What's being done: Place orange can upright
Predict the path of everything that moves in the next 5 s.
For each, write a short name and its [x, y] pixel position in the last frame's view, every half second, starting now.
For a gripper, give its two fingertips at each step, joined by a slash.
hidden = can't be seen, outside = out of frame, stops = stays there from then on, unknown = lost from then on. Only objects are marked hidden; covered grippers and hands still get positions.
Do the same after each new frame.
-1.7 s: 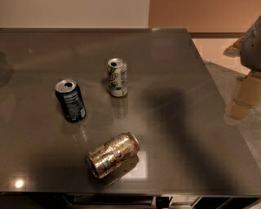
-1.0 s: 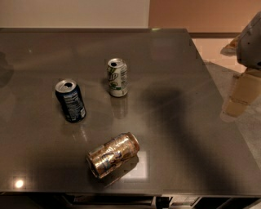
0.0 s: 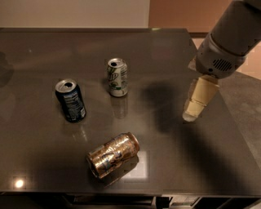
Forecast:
orange can: [113, 155] [113, 155] [113, 155] [113, 155] [113, 155] [113, 155] [113, 155] [113, 155] [113, 155] [114, 151] [115, 147]
robot gripper: [189, 119]/[190, 67] [172, 124]/[171, 71] [161, 131]/[157, 75] [154, 136]/[148, 78] [151, 139]/[141, 81] [148, 147]/[134, 87] [145, 155]/[126, 93] [140, 168]/[112, 114] [133, 174]/[113, 140] [131, 164]/[113, 138] [130, 154]/[114, 135]

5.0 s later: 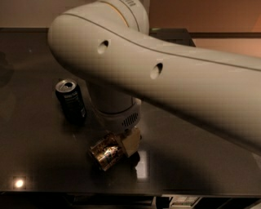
orange can: [115, 147] [118, 135] [121, 123] [123, 115] [124, 114] [123, 112] [124, 107] [126, 102] [127, 97] [129, 91] [131, 88]
robot gripper: [130, 154]/[114, 135] [133, 140]/[115, 123] [136, 125]/[116, 111] [139, 115]/[117, 103] [140, 113]/[116, 102] [140, 111]/[115, 100] [140, 105]/[113, 97] [138, 97]/[114, 91] [127, 90]/[119, 84] [117, 82]/[125, 76] [117, 79]/[127, 73]

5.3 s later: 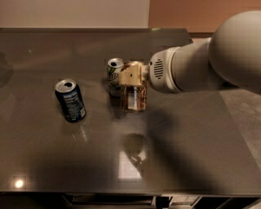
orange can: [133, 87] [135, 86] [137, 88] [140, 91] [142, 93] [144, 98] [143, 102] [140, 107] [138, 111] [136, 114] [134, 118]
robot gripper: [121, 78]/[128, 73] [122, 78]/[129, 73] [124, 80]/[132, 74] [128, 83]/[136, 77] [132, 87]/[141, 82] [133, 93]/[145, 86] [133, 100]/[147, 91] [130, 106]/[146, 95] [127, 111]/[145, 99] [125, 115]/[145, 102] [123, 118]/[144, 105]

